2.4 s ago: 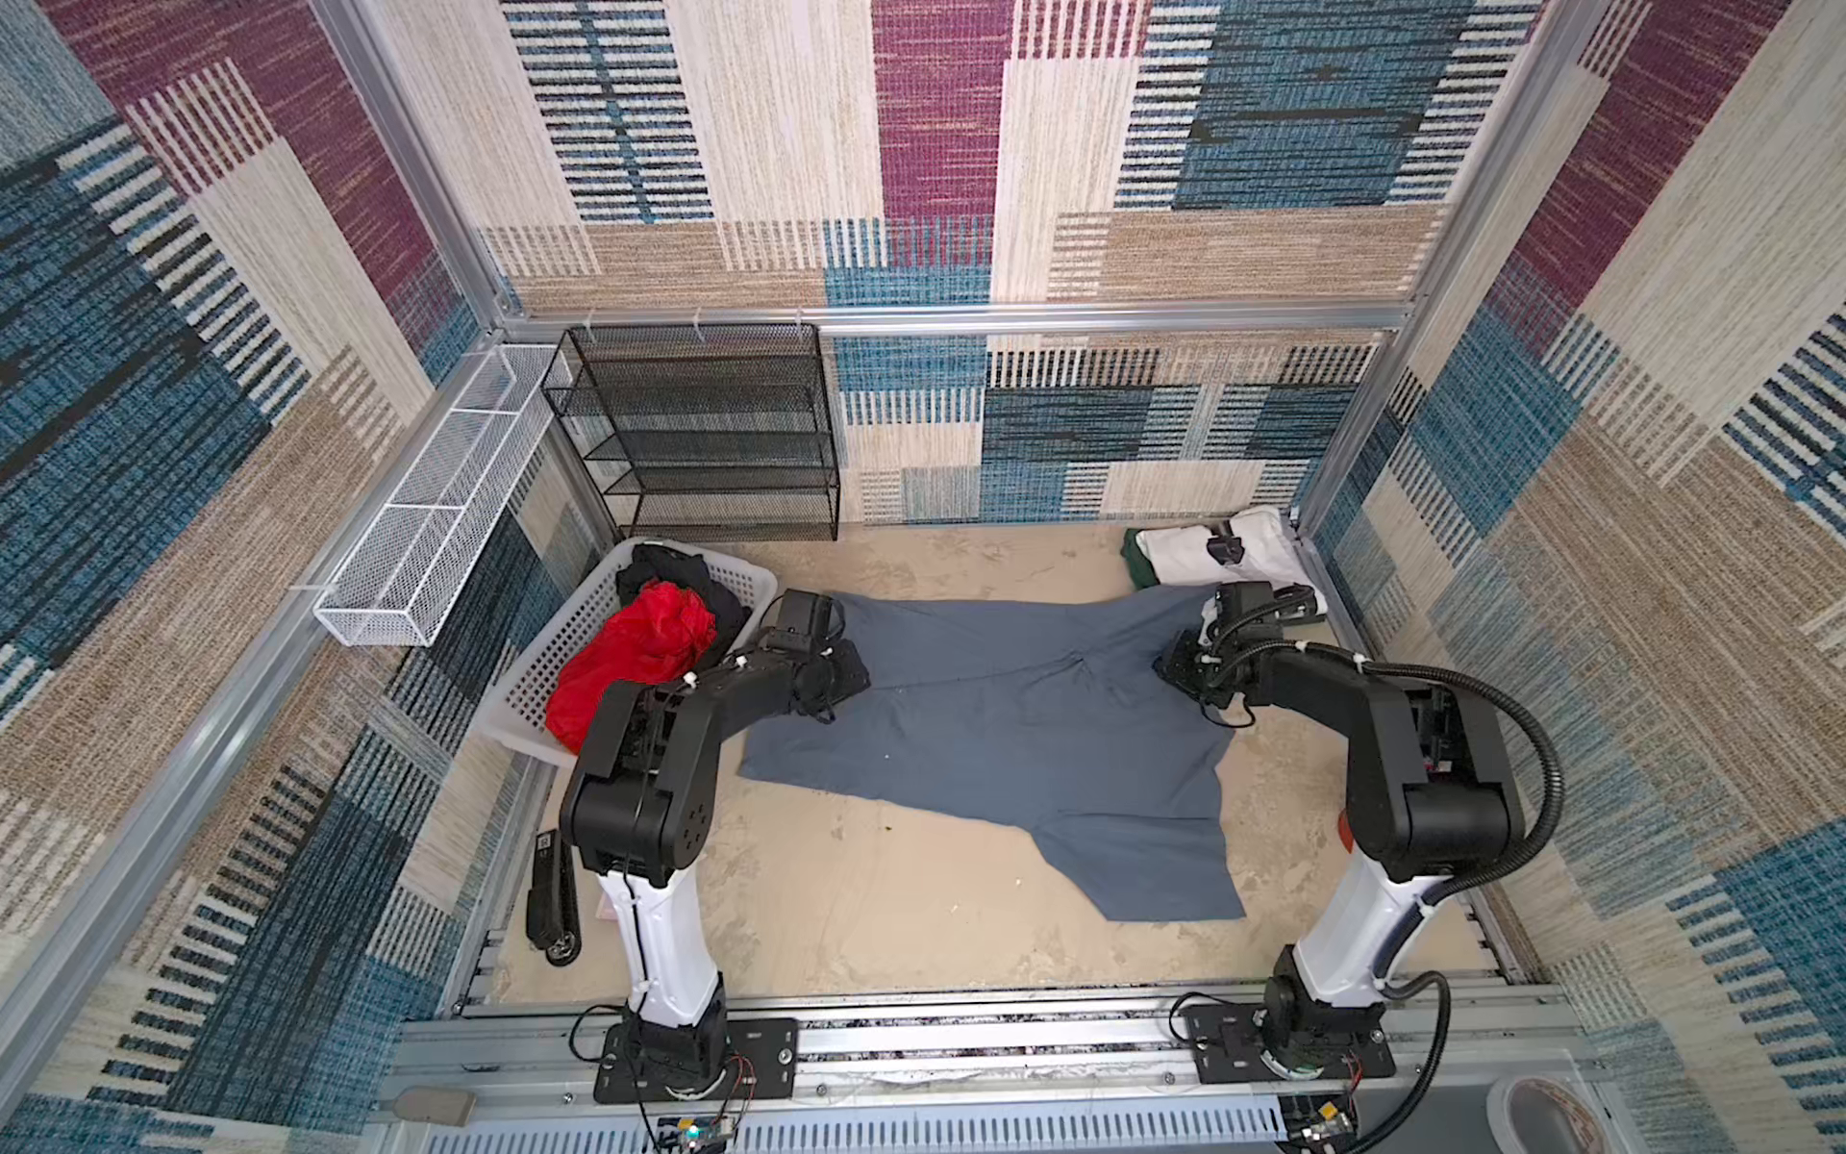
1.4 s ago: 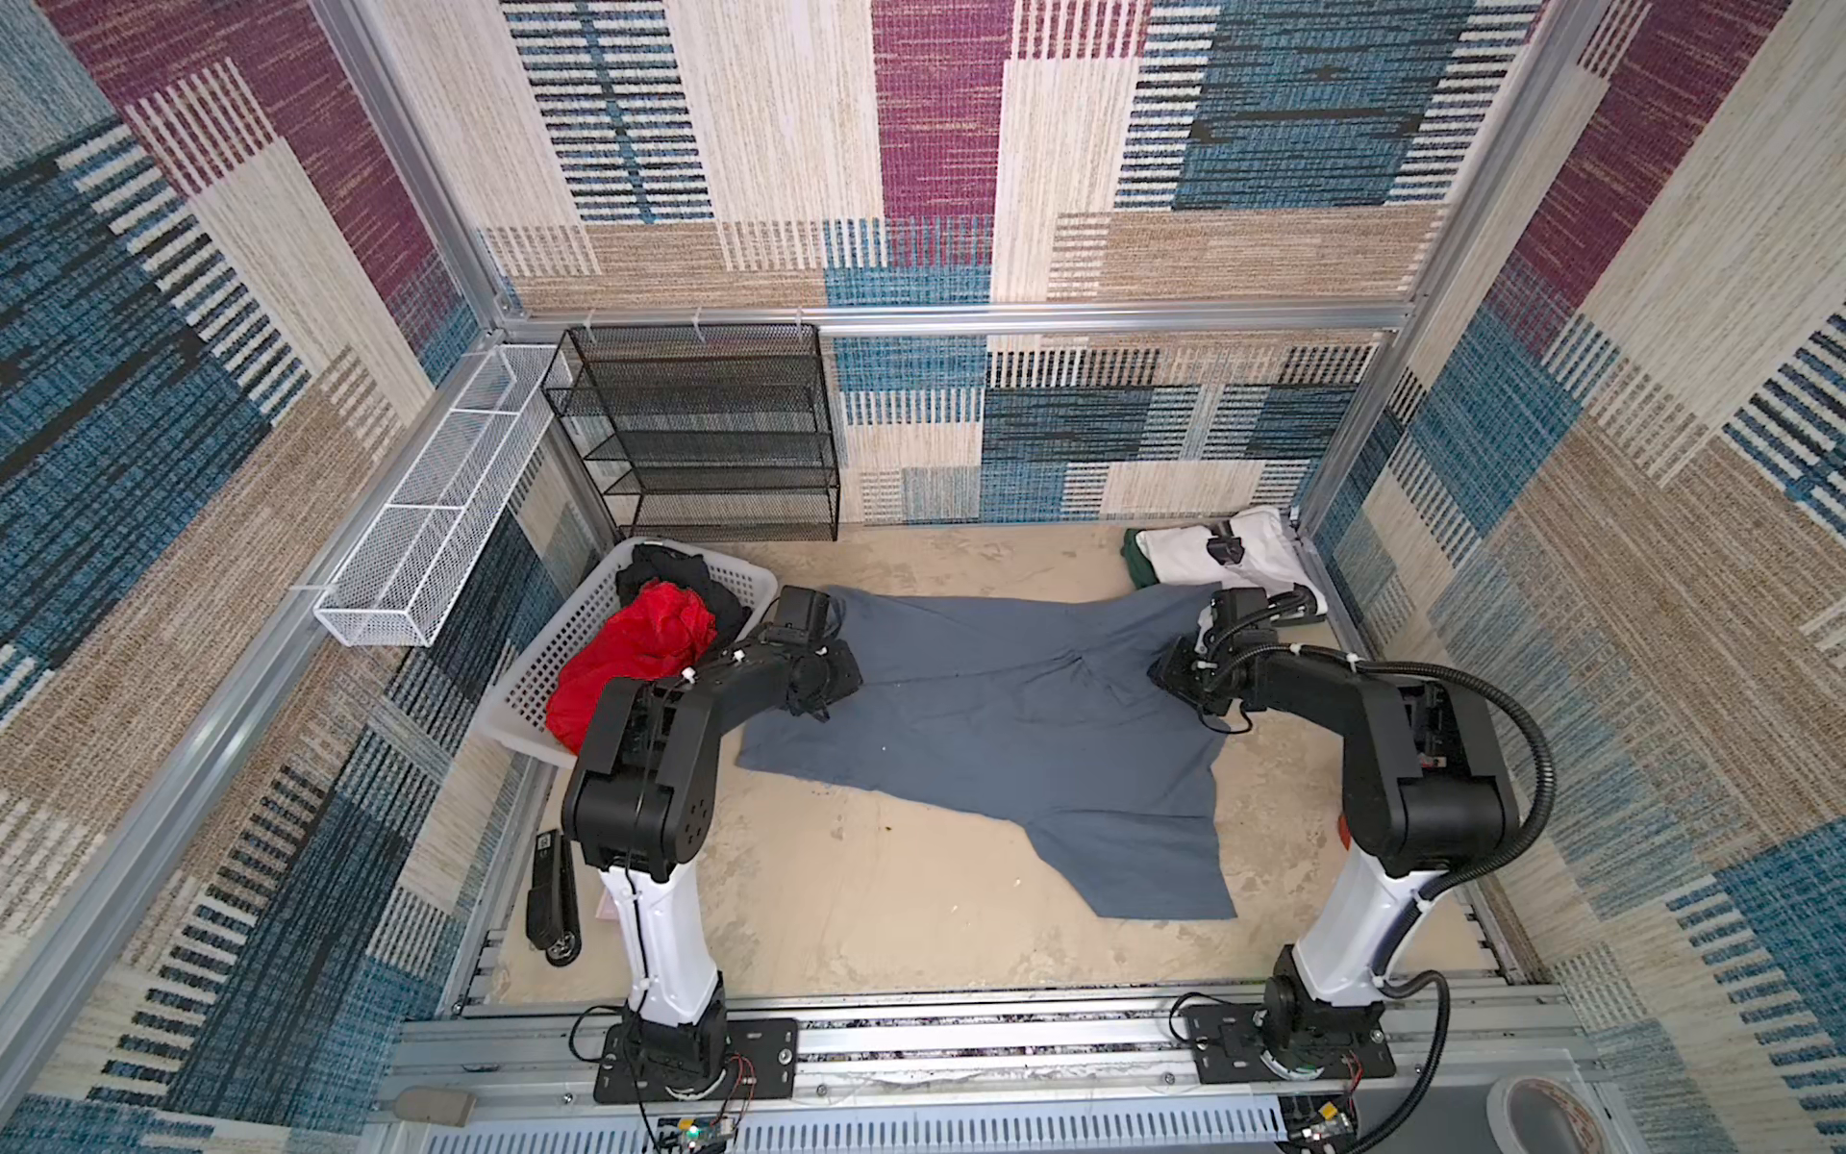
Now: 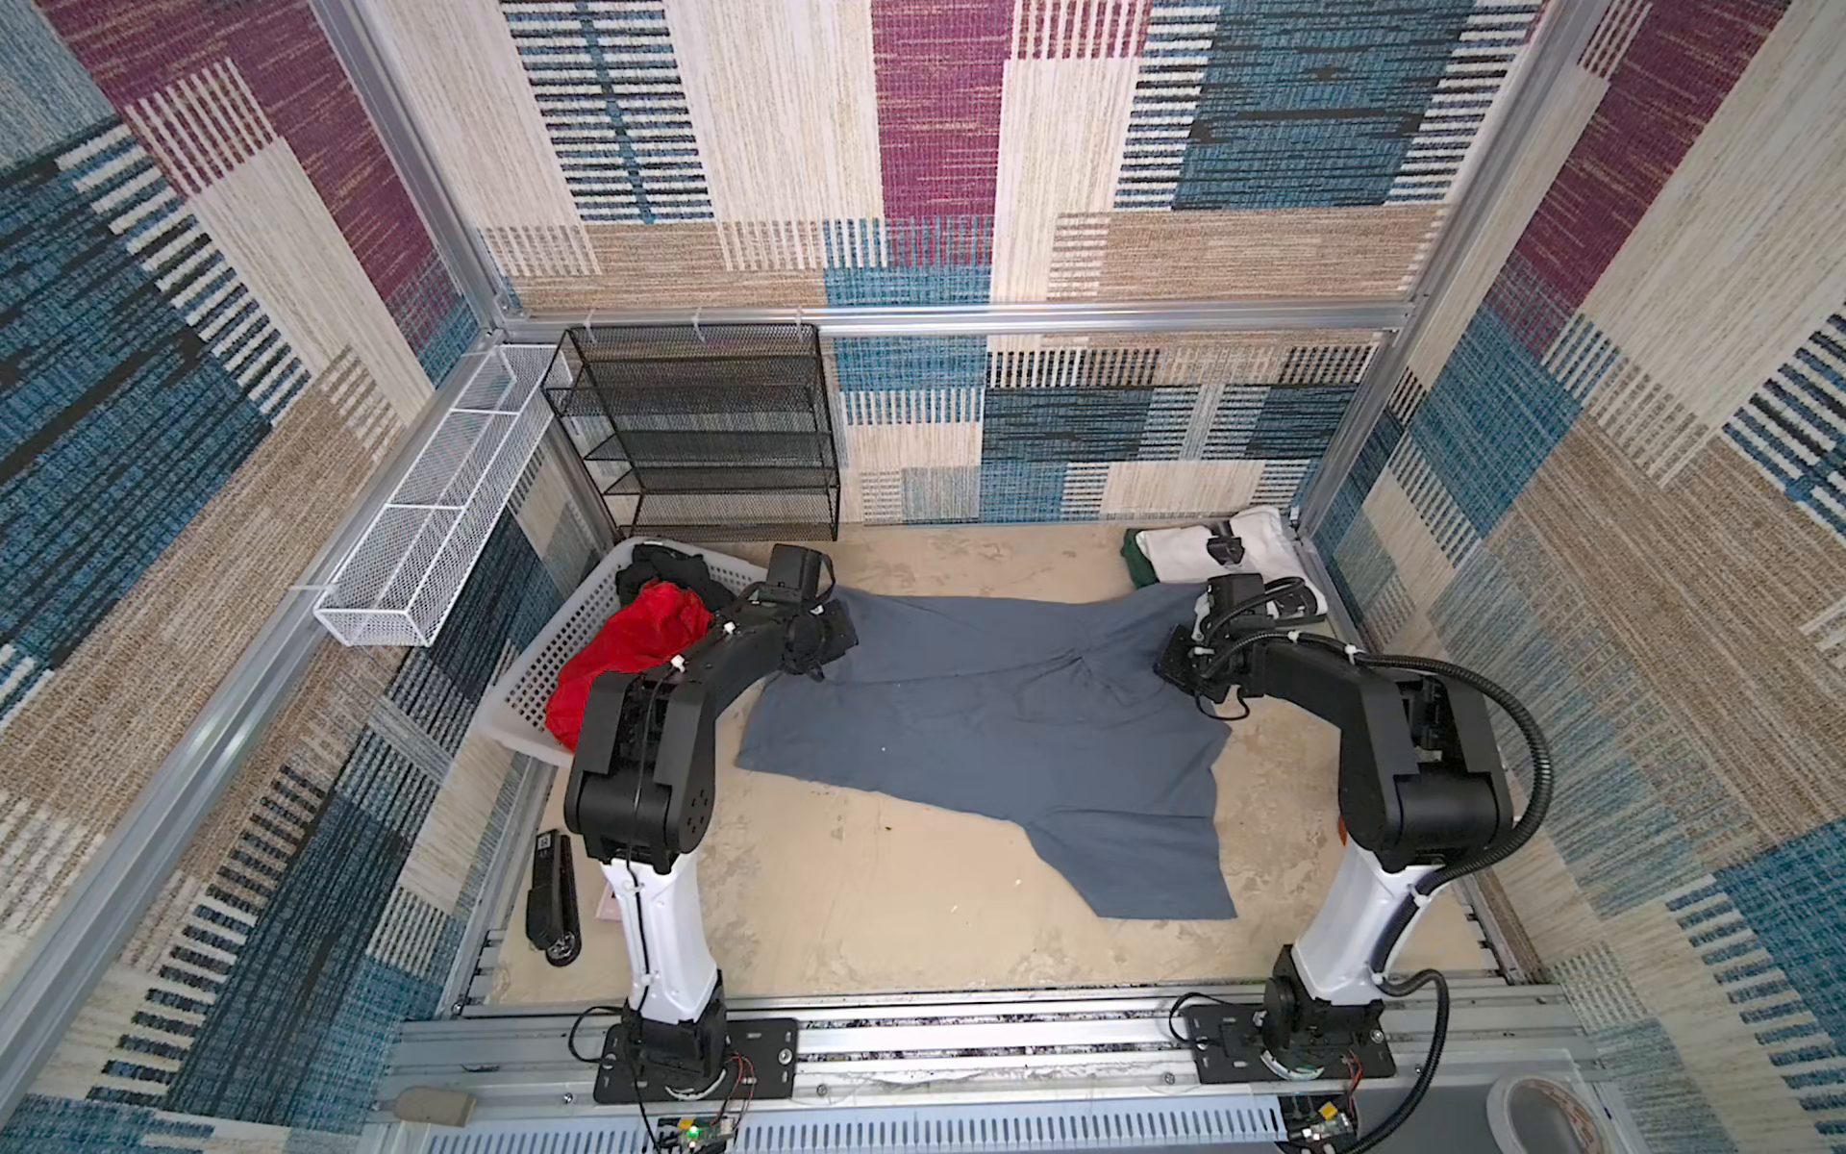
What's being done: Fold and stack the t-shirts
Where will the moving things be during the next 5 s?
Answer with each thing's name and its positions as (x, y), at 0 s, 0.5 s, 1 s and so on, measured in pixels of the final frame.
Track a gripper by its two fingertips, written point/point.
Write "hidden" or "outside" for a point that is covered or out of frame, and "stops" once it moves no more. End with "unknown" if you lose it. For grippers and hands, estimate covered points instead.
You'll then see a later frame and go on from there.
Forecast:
left gripper: (851, 635)/(839, 652) (849, 651)/(839, 663) (848, 659)/(839, 667) (848, 658)/(839, 666) (850, 658)/(841, 666) (851, 659)/(842, 668) (848, 659)/(839, 668) (845, 656)/(836, 665) (844, 650)/(835, 659) (841, 629)/(833, 638) (837, 596)/(828, 605)

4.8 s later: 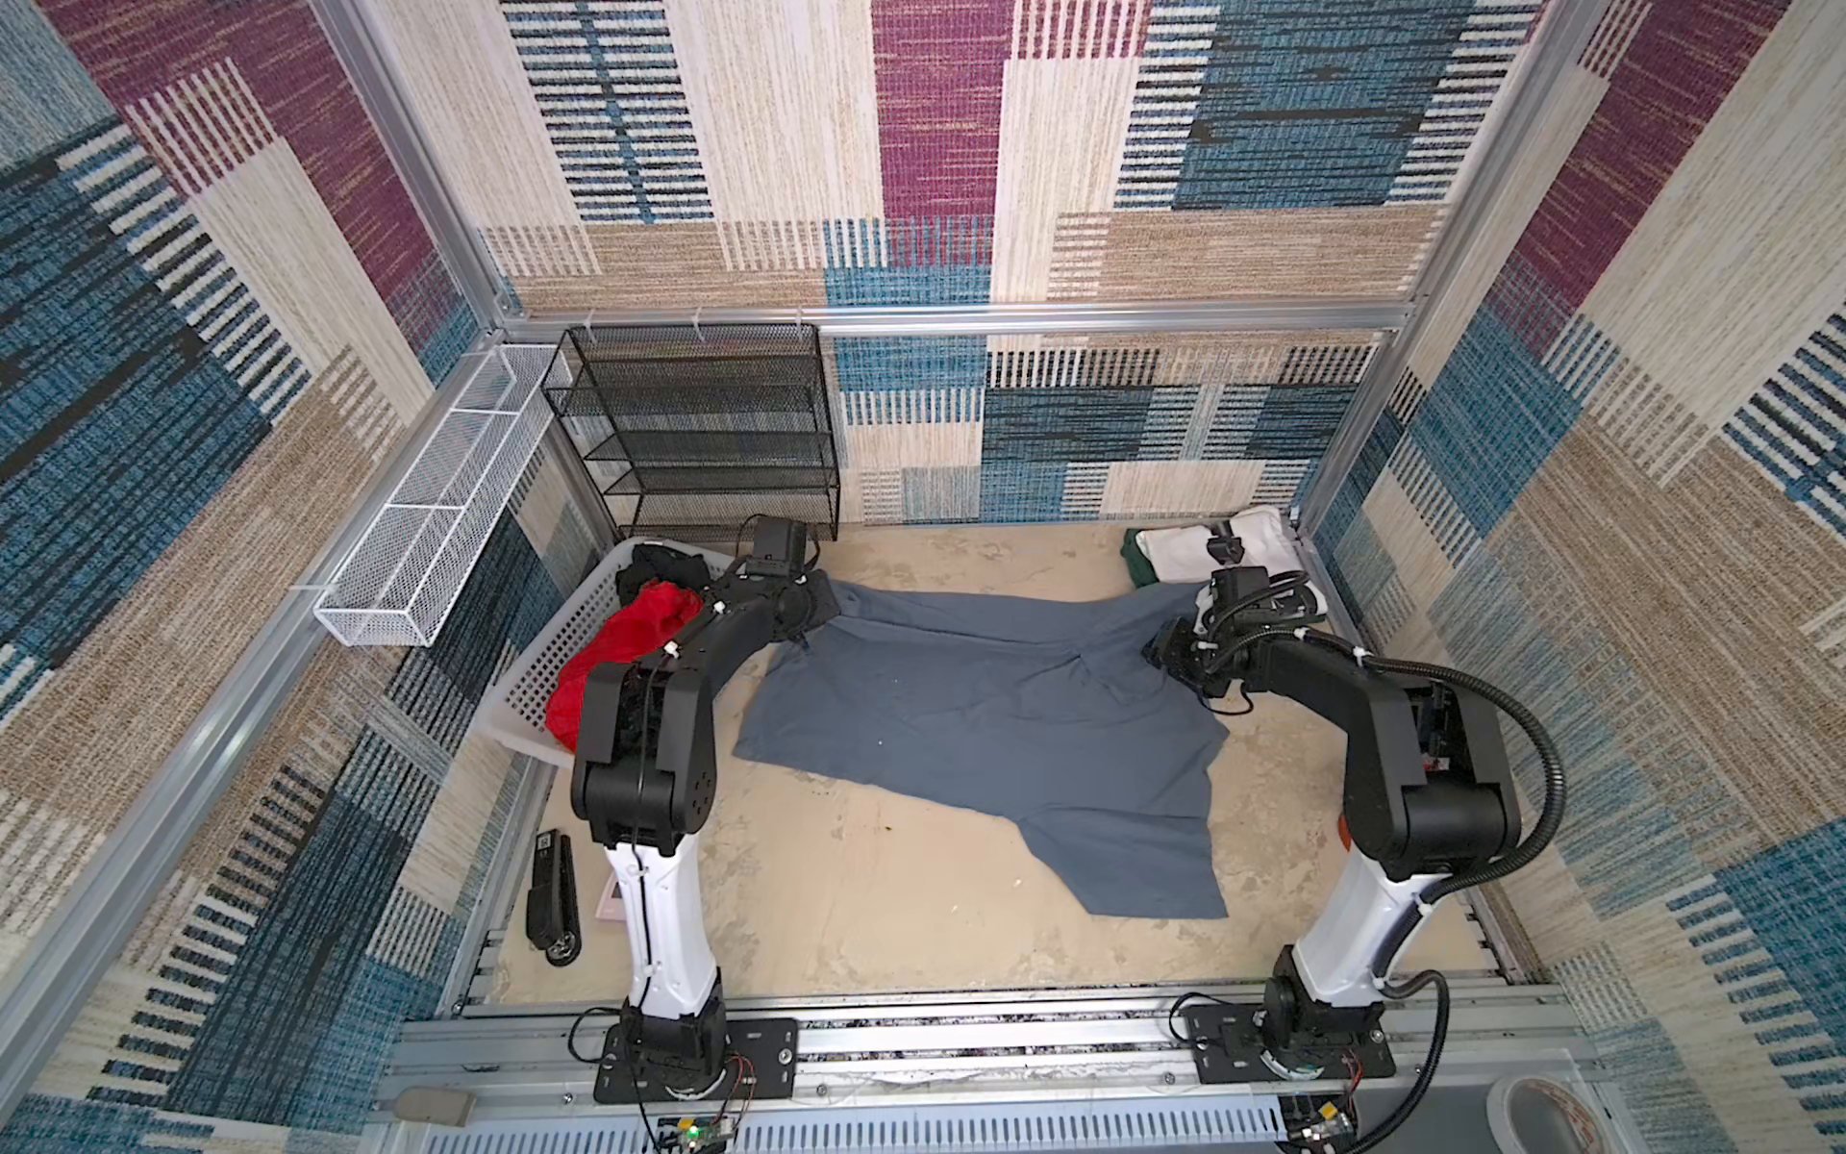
gray-blue t-shirt: (1012, 721) (1012, 721) (1012, 718) (1014, 717) (1020, 713) (1024, 715) (1027, 720) (1040, 719) (1058, 705) (1033, 684) (1054, 600)
left gripper: (839, 606)/(831, 615) (835, 578)/(826, 587) (839, 559)/(831, 568) (840, 556)/(831, 565) (842, 554)/(833, 563) (845, 559)/(836, 568) (838, 580)/(829, 588) (813, 624)/(804, 633) (787, 648)/(778, 658) (835, 529)/(826, 538) (852, 478)/(844, 488)
right gripper: (1145, 646)/(1154, 658) (1140, 633)/(1149, 645) (1145, 637)/(1154, 649) (1146, 626)/(1155, 638) (1153, 585)/(1162, 597) (1164, 600)/(1172, 611) (1175, 636)/(1184, 647) (1227, 624)/(1235, 636) (1276, 591)/(1285, 603) (1219, 529)/(1228, 540) (1221, 455)/(1230, 467)

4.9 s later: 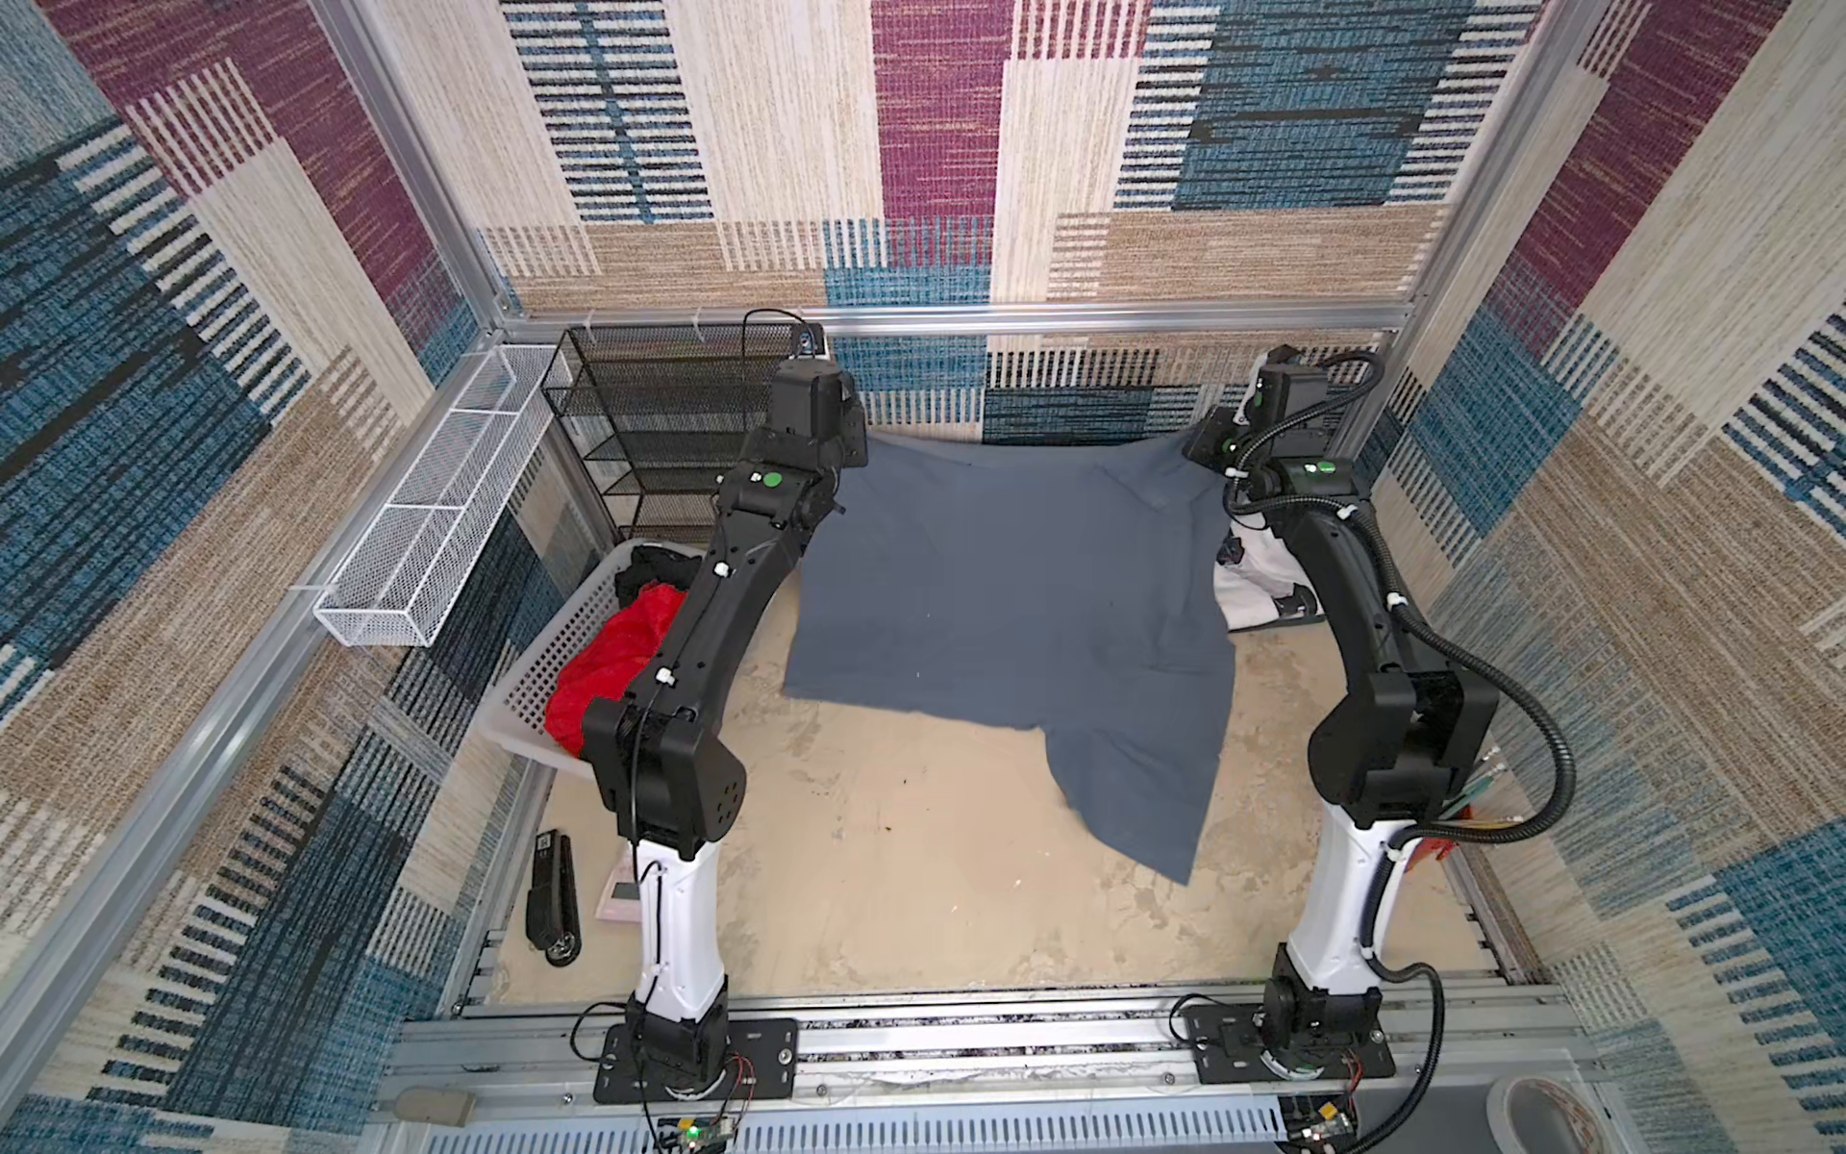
gray-blue t-shirt: (1033, 615) (1111, 560) (1065, 610) (1033, 683) (1020, 684) (1016, 697) stops
left gripper: (862, 453)/(854, 462) (825, 548)/(816, 560) (796, 507)/(787, 521) (834, 524)/(825, 534) (854, 535)/(846, 544) (852, 562)/(843, 571) (847, 584)/(838, 592) (841, 601)/(832, 609) stops
right gripper: (1186, 444)/(1194, 456) (1318, 485)/(1327, 499) (1330, 405)/(1339, 420) (1215, 482)/(1224, 494) (1139, 512)/(1148, 523) (1128, 560)/(1136, 571) (1137, 596)/(1146, 608) (1143, 625)/(1152, 637) (1149, 636)/(1157, 650) (1161, 599)/(1177, 619) (1165, 573)/(1181, 593)

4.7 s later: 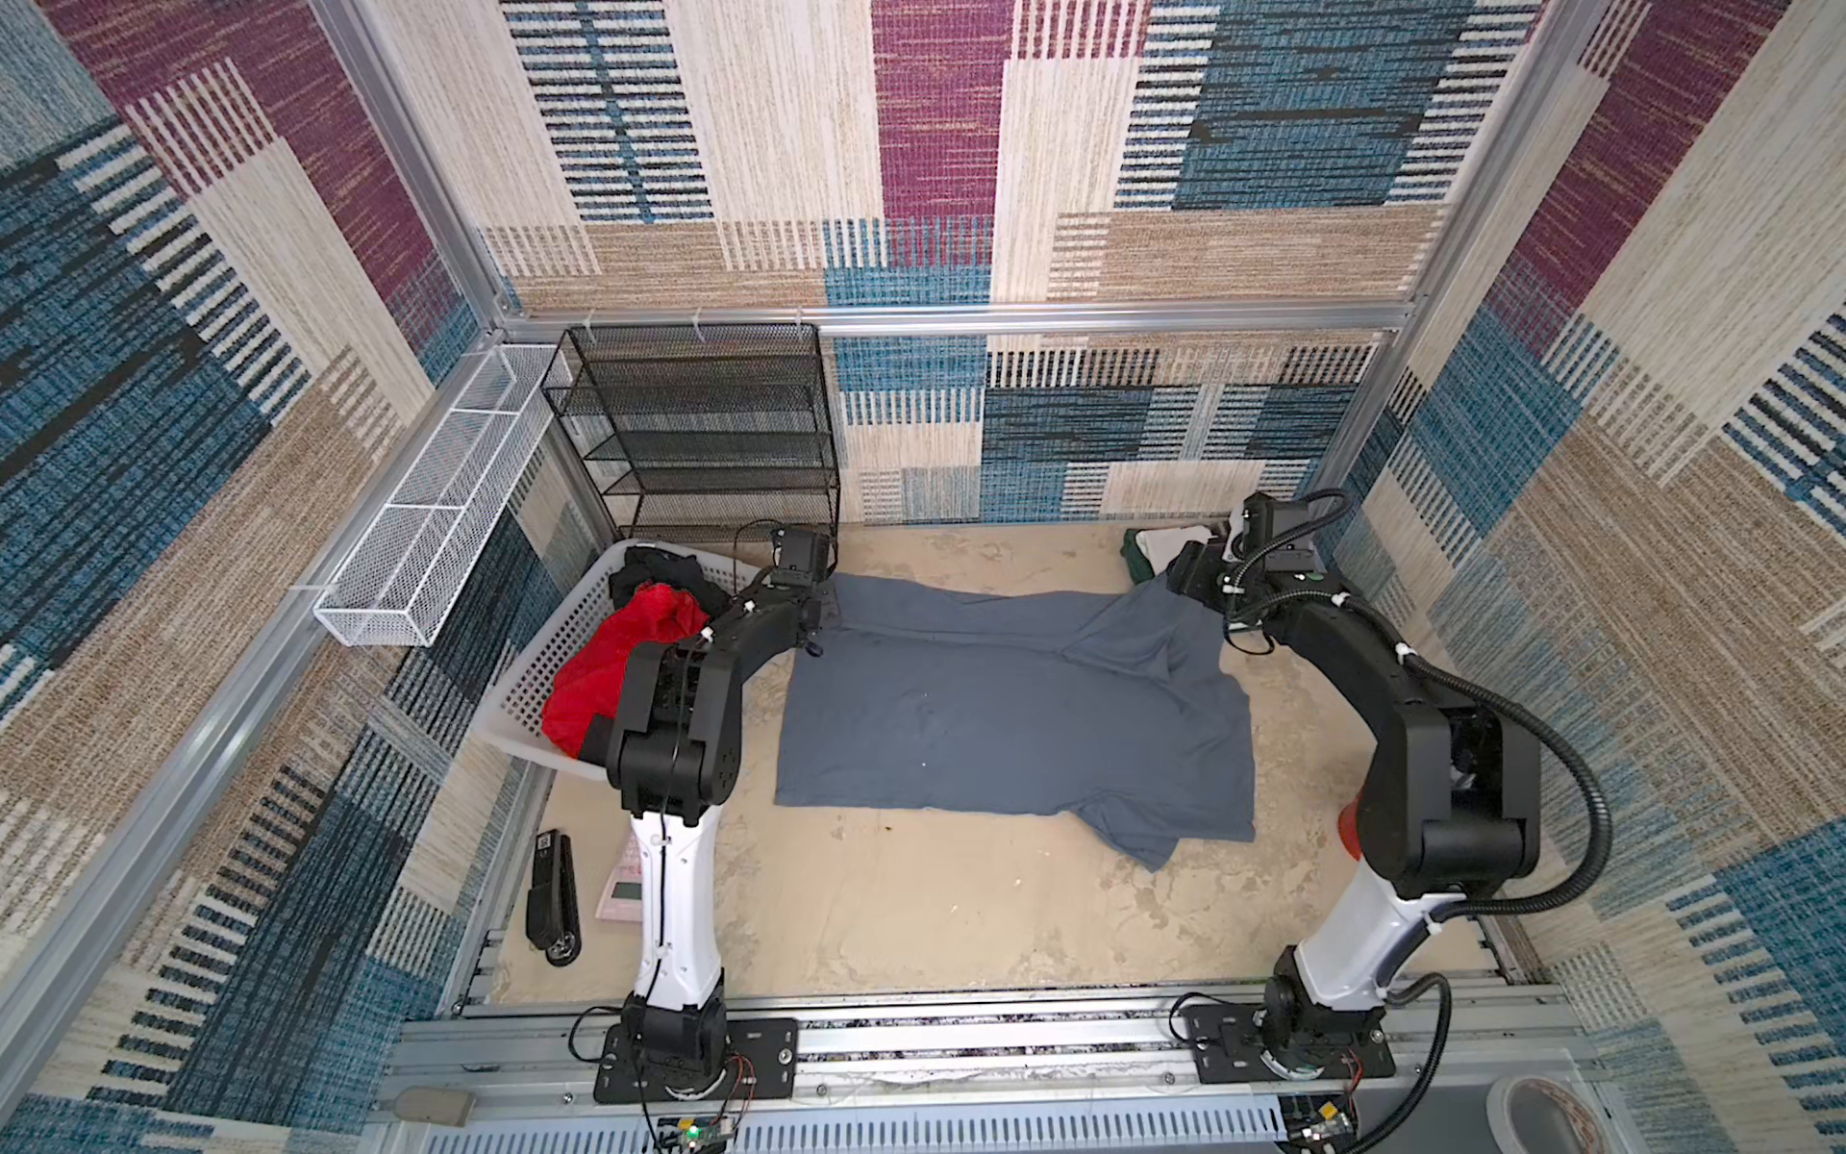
left gripper: (831, 606)/(822, 615) (834, 609)/(825, 617) (836, 610)/(827, 625) (842, 608)/(839, 634) (847, 629)/(857, 665) (836, 695)/(850, 734) (831, 732)/(839, 769) (821, 750)/(825, 782) (811, 769)/(810, 794) stops
right gripper: (1168, 571)/(1188, 594) (1162, 574)/(1177, 591) (1178, 583)/(1191, 599) (1190, 589)/(1204, 606) (1188, 617)/(1199, 643) (1182, 695)/(1168, 734) (1174, 739)/(1155, 780) (1164, 758)/(1147, 795) (1155, 777)/(1139, 810) (1149, 780)/(1140, 807) (1147, 772)/(1145, 792)

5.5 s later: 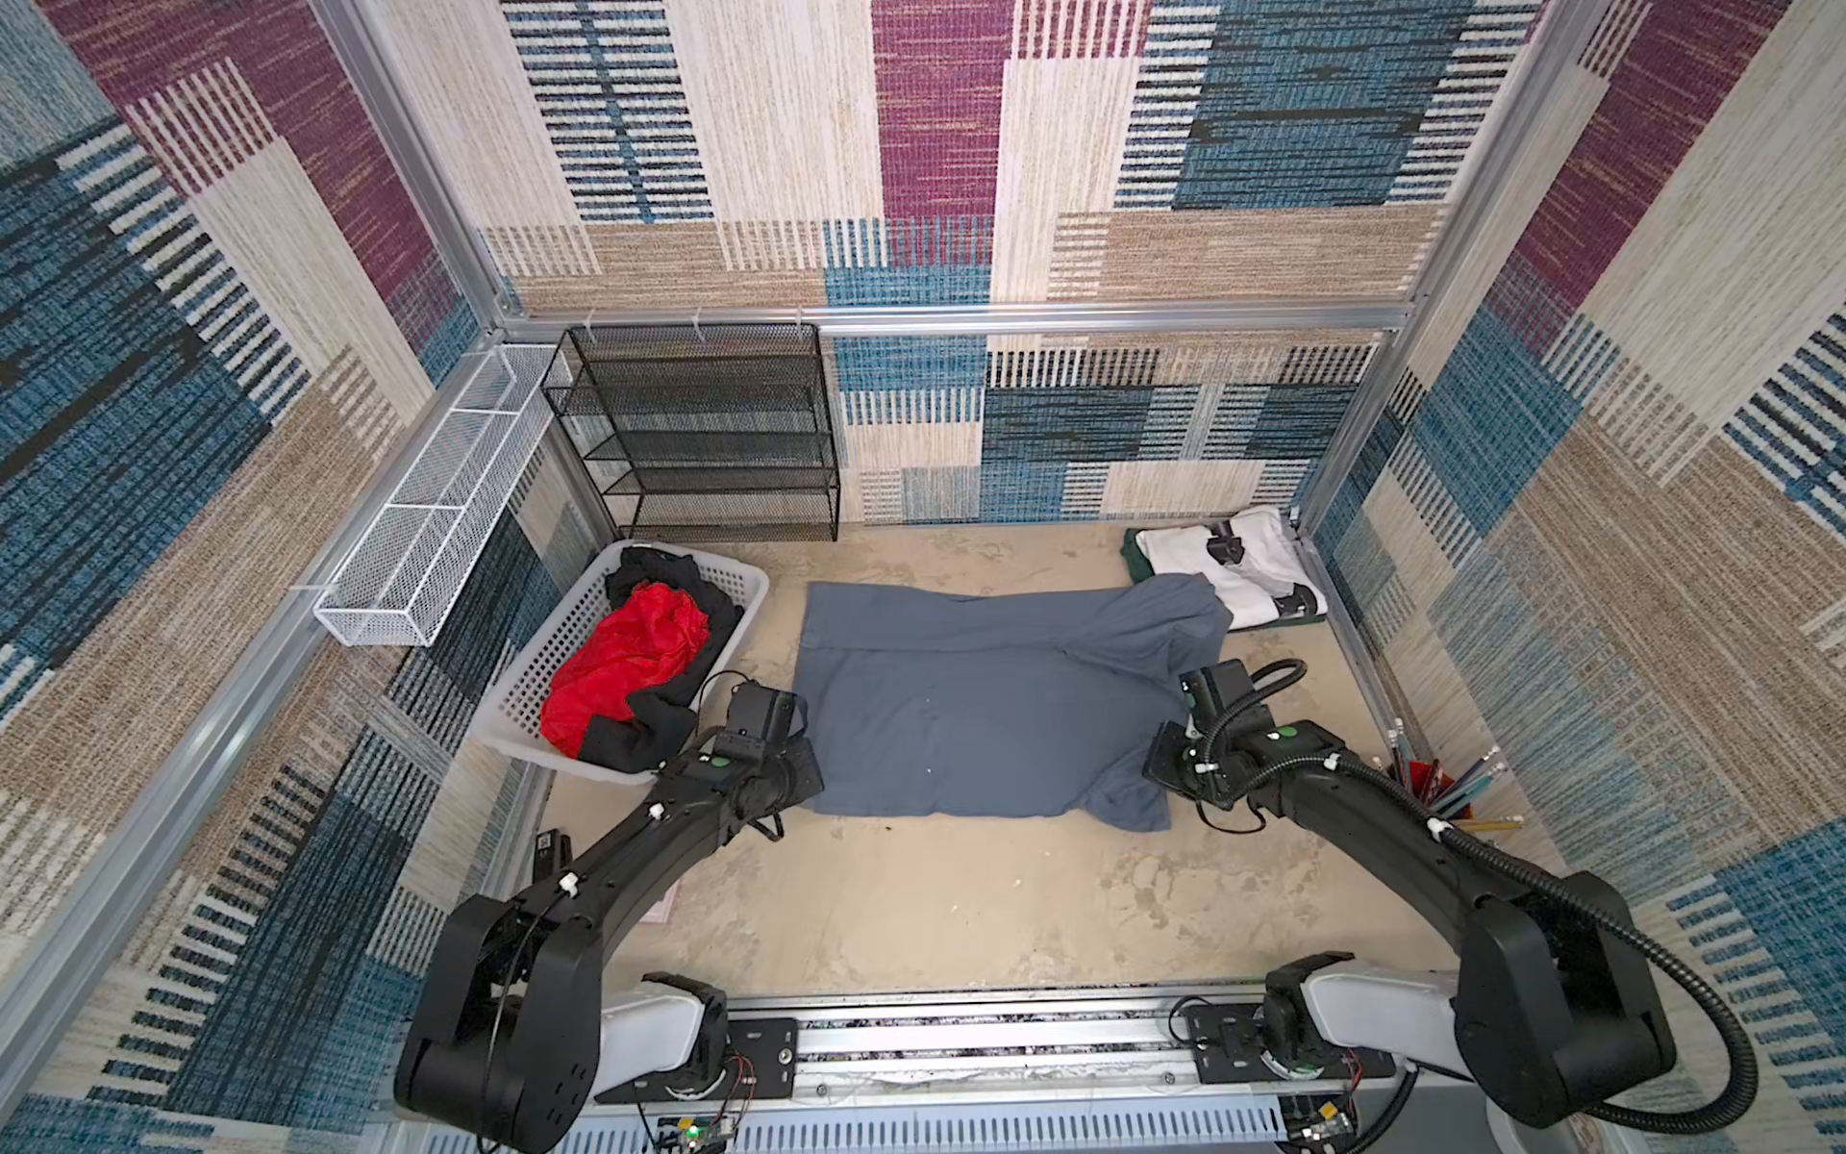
gray-blue t-shirt: (1010, 698) (1004, 675) (1012, 661) stops
left gripper: (819, 779)/(813, 790) (822, 747)/(813, 759) (819, 681)/(811, 692) (822, 667)/(813, 679) (809, 656)/(800, 667) (818, 604)/(824, 629) (827, 561)/(843, 599) (821, 574)/(836, 615) (822, 623)/(835, 664) (828, 668)/(835, 703) (824, 679)/(826, 705)
right gripper: (1145, 765)/(1151, 776) (1119, 695)/(1128, 707) (1116, 652)/(1125, 664) (1130, 679)/(1136, 691) (1163, 689)/(1161, 709) (1164, 643)/(1152, 672) (1165, 612)/(1145, 650) (1173, 649)/(1153, 689) (1166, 663)/(1146, 700) (1157, 672)/(1139, 706) (1139, 683)/(1128, 708)

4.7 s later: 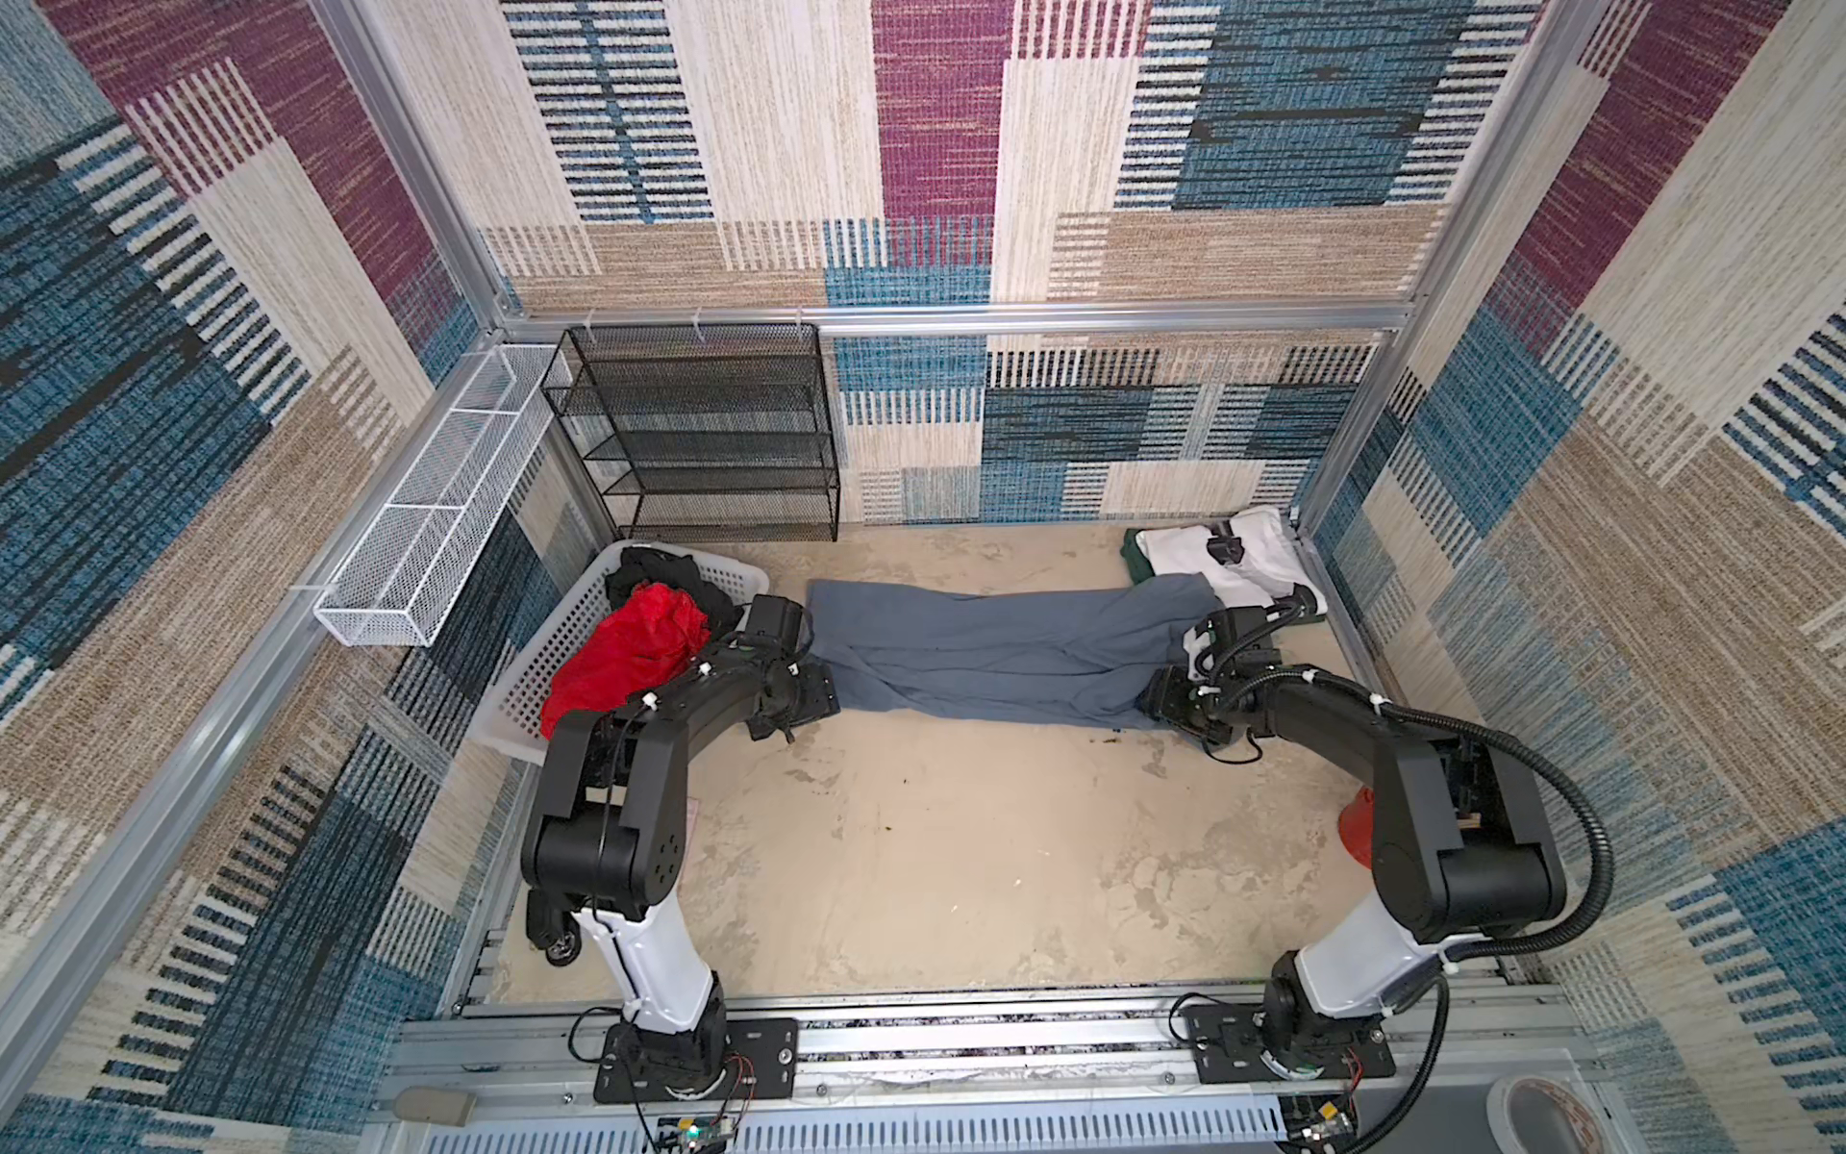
gray-blue t-shirt: (1015, 655) (1015, 655) (1014, 659) (1012, 664) (1012, 664) (1010, 664) (1009, 667) (1007, 671) (1005, 675) (1001, 683) (994, 692)
left gripper: (828, 678)/(834, 710) (822, 680)/(821, 701) (817, 688)/(813, 703) (813, 699)/(808, 711) (813, 705)/(807, 716) (810, 709)/(804, 720) (808, 717)/(802, 728) (808, 724)/(802, 735) (805, 733)/(799, 745) (797, 749)/(792, 761) (784, 771)/(778, 783)
right gripper: (1154, 675)/(1136, 707) (1129, 687)/(1122, 709) (1125, 680)/(1126, 695) (1129, 655)/(1135, 666) (1111, 612)/(1116, 624) (1117, 572)/(1120, 591) (1131, 563)/(1136, 599) (1133, 622)/(1132, 651) (1130, 623)/(1129, 647) (1126, 574)/(1126, 603) (1128, 599)/(1125, 636)

